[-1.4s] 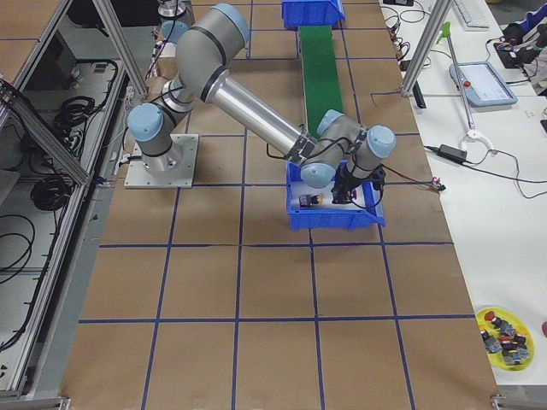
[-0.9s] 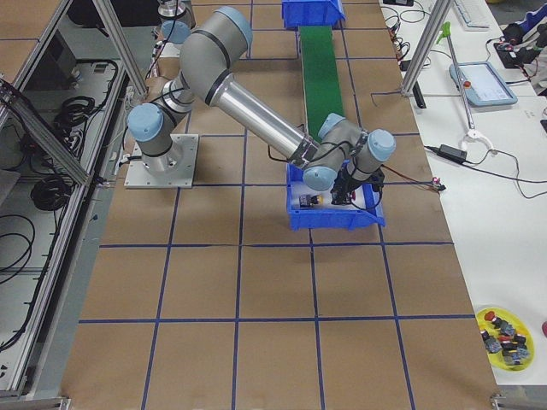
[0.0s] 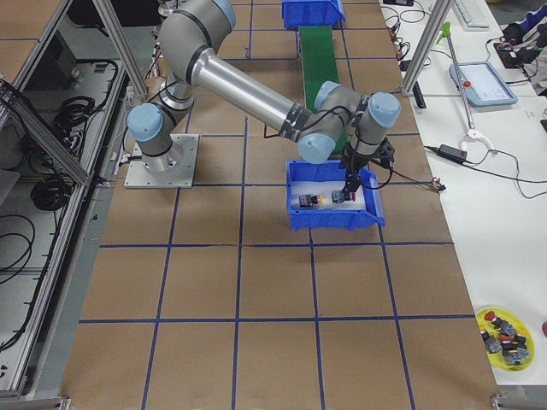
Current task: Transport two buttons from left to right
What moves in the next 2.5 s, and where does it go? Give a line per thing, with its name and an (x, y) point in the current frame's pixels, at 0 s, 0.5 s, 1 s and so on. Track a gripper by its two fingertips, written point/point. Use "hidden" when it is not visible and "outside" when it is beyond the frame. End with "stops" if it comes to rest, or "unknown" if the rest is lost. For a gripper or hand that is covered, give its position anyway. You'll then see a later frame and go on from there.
robot's right gripper: (341, 171)/(344, 193) (336, 109)/(343, 130) (312, 58)/(317, 76) (286, 52)/(286, 71) (281, 56)/(281, 74) (281, 57)/(281, 74)

